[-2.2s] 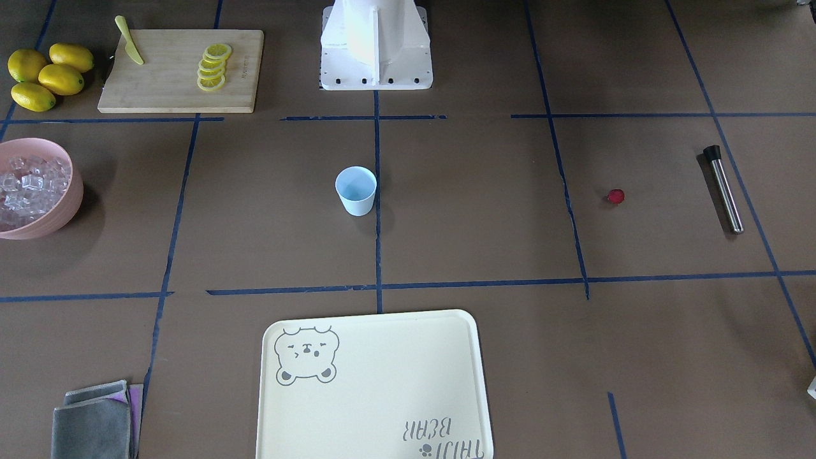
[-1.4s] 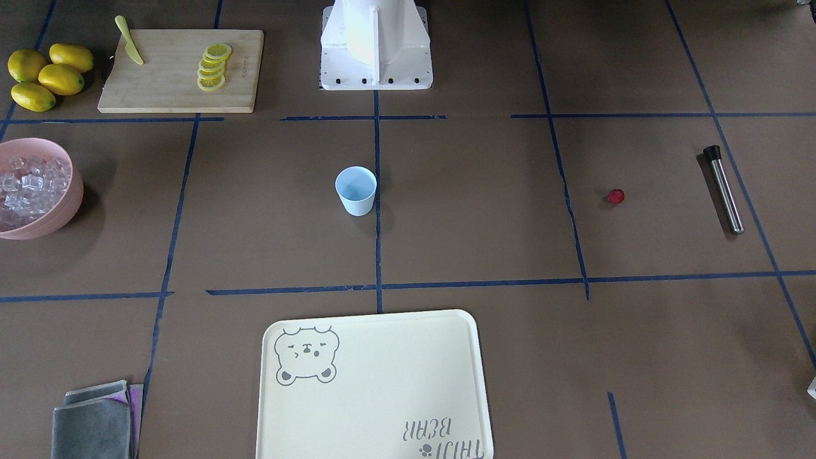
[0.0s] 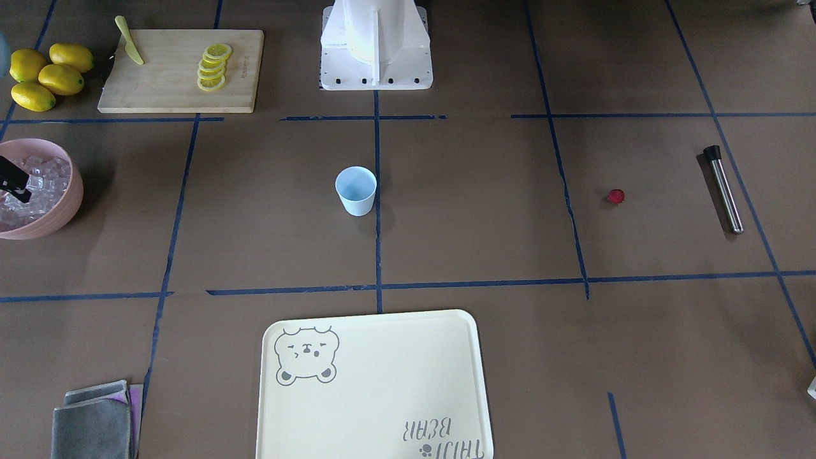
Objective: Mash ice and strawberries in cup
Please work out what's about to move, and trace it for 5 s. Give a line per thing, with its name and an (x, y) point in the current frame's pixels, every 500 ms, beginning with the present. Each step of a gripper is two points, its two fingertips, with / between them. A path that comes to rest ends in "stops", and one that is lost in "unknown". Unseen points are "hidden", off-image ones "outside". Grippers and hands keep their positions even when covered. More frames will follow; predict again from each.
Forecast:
clear ice cube: (17, 204) (17, 204) (17, 204) (18, 203) (100, 197) (224, 190) (334, 184) (344, 189) (353, 193) stops
robot's right gripper: (31, 200)/outside (40, 205)/outside (32, 207)/(11, 207) (29, 207)/(17, 207) (63, 206)/(51, 207) (214, 195)/(203, 195) (352, 183)/(342, 183) (373, 180)/(364, 179) (367, 181)/(357, 180) (373, 180)/(334, 176) (291, 174)/(252, 170)

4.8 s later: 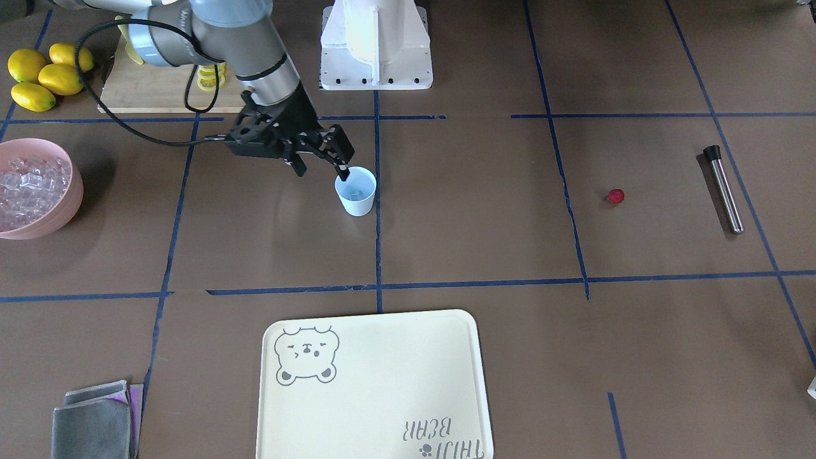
clear ice cube: (32, 184) (32, 184) (32, 184) (32, 184) (32, 184) (32, 184) (33, 184) (34, 185) (35, 186) (66, 175) (100, 161)
robot's right gripper: (345, 176)/(305, 172) (223, 178)/(184, 172) (89, 186)/(52, 169) (48, 194)/(19, 170) (40, 195)/(14, 170) (50, 193)/(31, 168) (54, 190)/(38, 166) (47, 193)/(32, 169) (42, 195)/(29, 173) (42, 189)/(36, 179) (69, 173)/(63, 164)

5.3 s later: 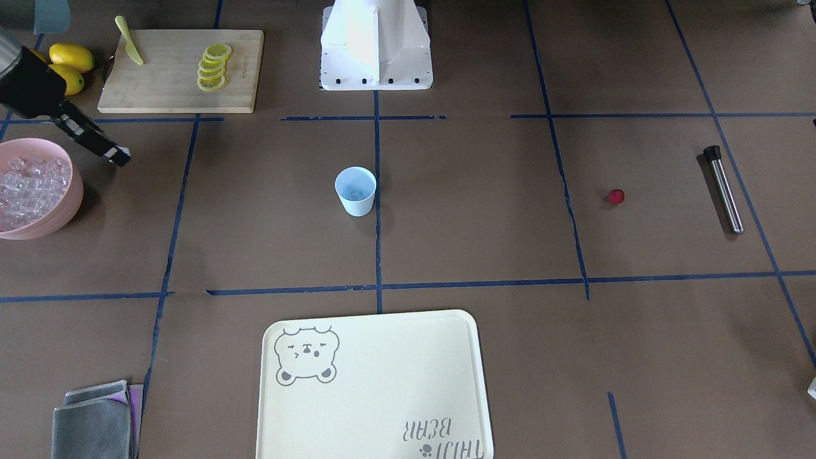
clear ice cube: (122, 153) (264, 164) (361, 175) (360, 188) (359, 194) stops
robot's right gripper: (125, 164)/(118, 157) (274, 156)/(266, 151) (374, 178)/(365, 173) (368, 186)/(359, 180) (365, 187)/(346, 174) (313, 180)/(286, 157) (172, 210)/(150, 180) (57, 196)/(26, 172) (34, 185)/outside (32, 190)/outside (35, 191)/outside

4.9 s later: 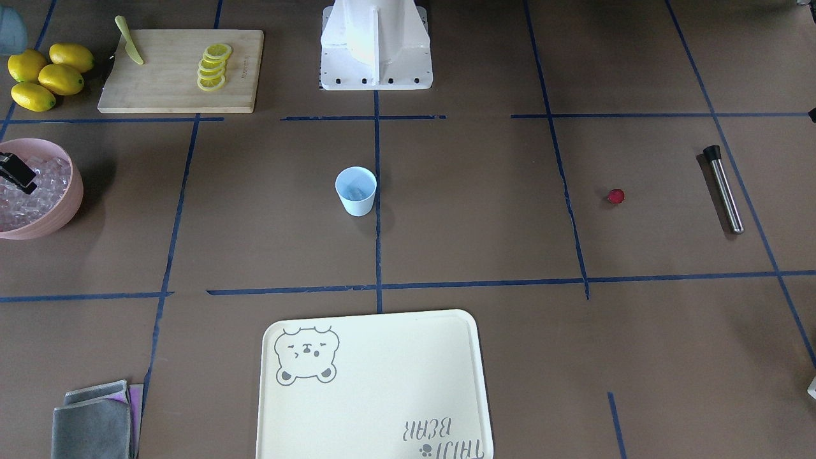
clear ice cube: (20, 186) (20, 186) (20, 186) (59, 179) (164, 175) (300, 173) (349, 181) (356, 192) stops
robot's left gripper: outside/(814, 119) outside/(814, 119) outside/(814, 119) outside/(814, 119) outside/(814, 119) outside/(813, 119) outside/(813, 118) outside/(812, 118) outside/(801, 121) outside/(780, 126) outside/(779, 128)
robot's right gripper: (34, 191)/outside (38, 191)/(2, 178) (29, 189)/(16, 184) (52, 179)/(42, 176) (202, 173)/(193, 170) (326, 171)/(318, 169) (364, 174)/(355, 171) (369, 176)/(347, 169) (332, 176)/(297, 164) (165, 195)/(126, 186) (44, 198)/outside

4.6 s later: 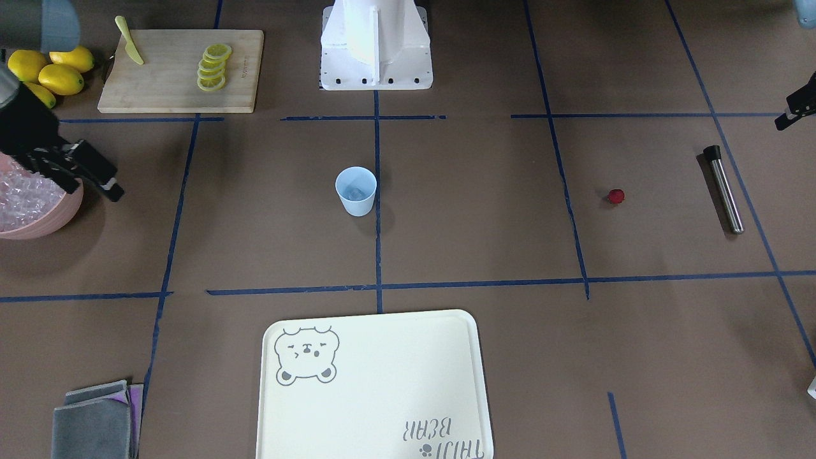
red strawberry: (616, 196) (616, 196) (616, 196) (616, 196) (616, 196) (616, 196) (616, 196) (602, 194) (585, 191) (569, 188) (471, 174)
robot's left gripper: outside/(779, 126) outside/(779, 129) outside/(779, 121) (813, 139)/(765, 127) (727, 161)/(681, 157) (677, 190)/(635, 188) (651, 196)/(611, 195) (641, 196)/(603, 195) (624, 197)/(609, 197) (590, 192)/(576, 190) (473, 174)/(459, 172)
robot's right gripper: (125, 198)/(83, 191) (26, 201)/outside outside outside stops

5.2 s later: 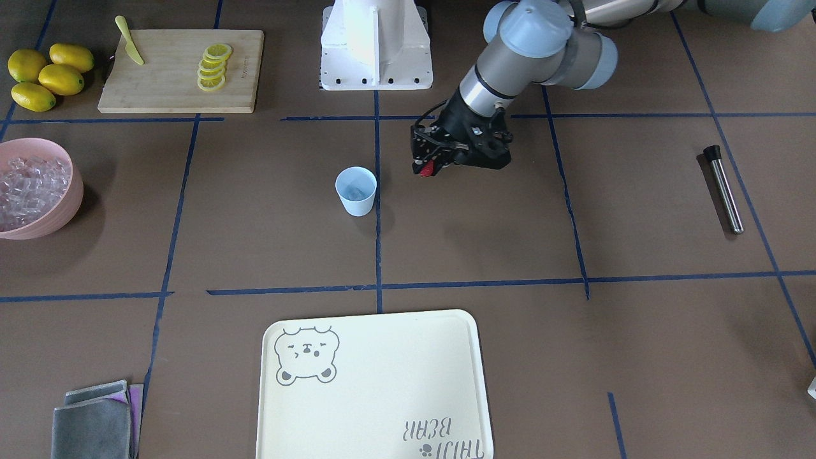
red strawberry: (426, 168) (403, 173) (379, 177) (360, 183) (356, 190) (352, 197) stops
robot's left gripper: (433, 172)/(419, 171) (383, 184)/(368, 182) (368, 185)/(353, 183) (364, 184)/(349, 182) (372, 183)/(342, 177) (411, 183)/(376, 175) (595, 197)/(561, 188) (732, 194)/(698, 187) (769, 201)/(735, 202) (766, 208)/(733, 210) (750, 203)/(720, 204)

